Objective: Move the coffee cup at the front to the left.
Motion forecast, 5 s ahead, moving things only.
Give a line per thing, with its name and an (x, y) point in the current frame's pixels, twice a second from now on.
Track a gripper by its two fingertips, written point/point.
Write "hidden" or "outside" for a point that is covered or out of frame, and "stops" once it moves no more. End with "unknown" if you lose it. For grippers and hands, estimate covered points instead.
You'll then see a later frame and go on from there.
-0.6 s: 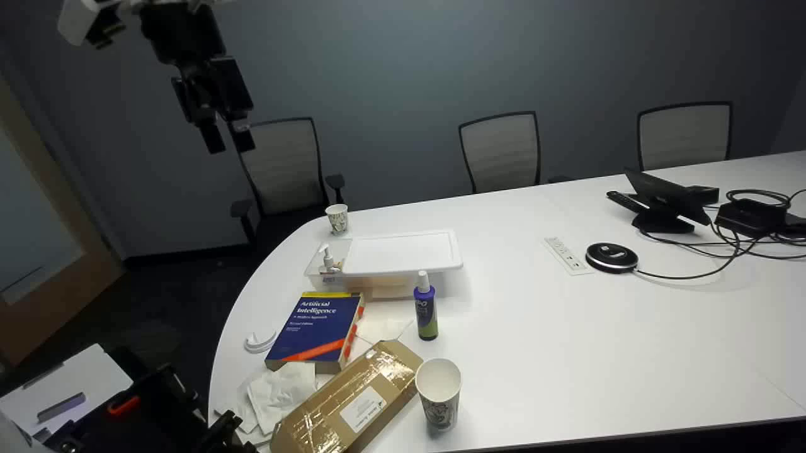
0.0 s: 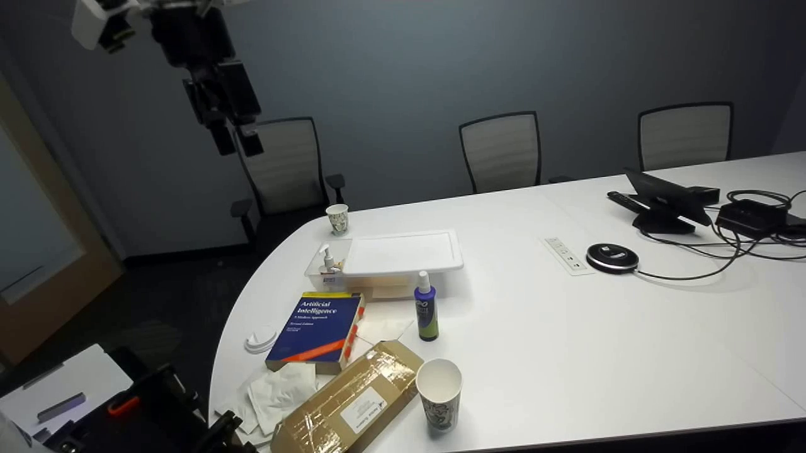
large patterned paper coffee cup: (438, 394) (438, 394) (438, 394) (438, 394) (438, 394) (438, 394) (438, 394) (438, 394) (440, 389) (443, 367) (405, 323)
gripper: (257, 153)/(231, 152) (372, 212)/(347, 195) (428, 284)/(404, 257) (454, 345)/(431, 312) (461, 364)/(439, 328) (448, 371)/(427, 336) (439, 383)/(420, 347) (432, 381)/(422, 361) (435, 371)/(434, 369) (440, 351)/(440, 349) (412, 303)/(412, 302)

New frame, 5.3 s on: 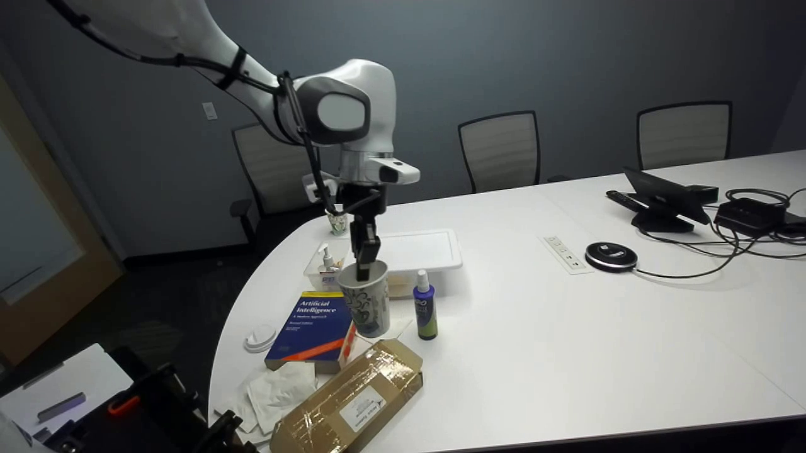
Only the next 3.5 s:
large patterned paper coffee cup: (366, 298) (325, 289) (284, 279) (263, 281) (264, 293) (269, 296) (277, 296) (277, 297)
gripper: (365, 280)/(365, 279) (295, 267)/(295, 266) (260, 266)/(259, 266) (251, 270)/(250, 270) (254, 290)/(253, 290) (257, 291)/(256, 291) (267, 293)/(262, 293) (275, 289)/(253, 291)

